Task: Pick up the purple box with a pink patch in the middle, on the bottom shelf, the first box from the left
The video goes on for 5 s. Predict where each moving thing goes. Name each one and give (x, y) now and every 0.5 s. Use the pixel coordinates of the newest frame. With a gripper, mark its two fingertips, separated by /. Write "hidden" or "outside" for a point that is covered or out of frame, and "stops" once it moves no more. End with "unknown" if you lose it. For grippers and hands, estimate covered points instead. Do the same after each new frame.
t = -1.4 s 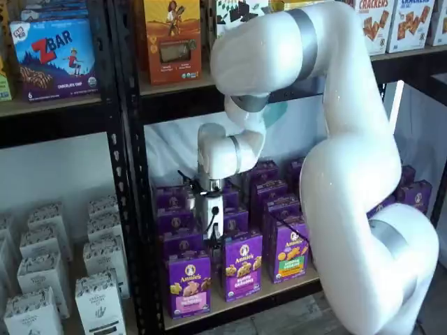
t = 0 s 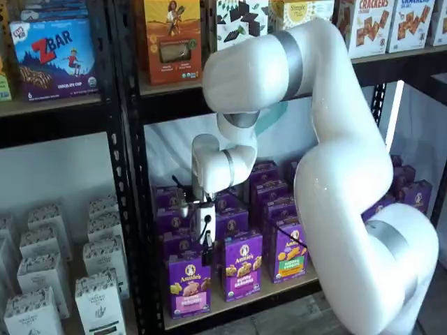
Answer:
purple box with pink patch: (189, 285) (189, 285) (189, 285) (189, 285) (189, 285) (189, 285) (189, 287) (190, 290) (197, 293) (209, 291) (223, 289)
black two-finger gripper: (207, 265)/(200, 251) (205, 269)/(198, 252) (205, 276)/(196, 258) (204, 281)/(195, 263) (203, 283)/(195, 265) (203, 283)/(195, 268) (202, 282)/(197, 270) (202, 281)/(198, 272) (207, 281)/(203, 272) (219, 277)/(215, 268) (234, 272)/(229, 264)

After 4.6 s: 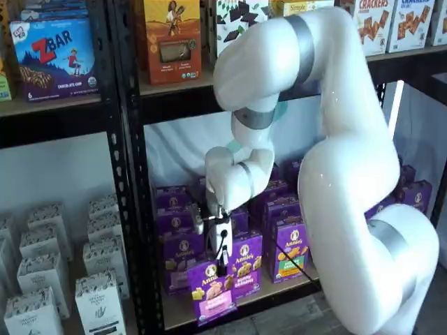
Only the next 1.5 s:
purple box with pink patch: (212, 291) (225, 289) (231, 288) (232, 289)
black two-finger gripper: (222, 276)/(217, 267) (235, 272)/(230, 263) (241, 271)/(236, 262) (242, 271)/(237, 263)

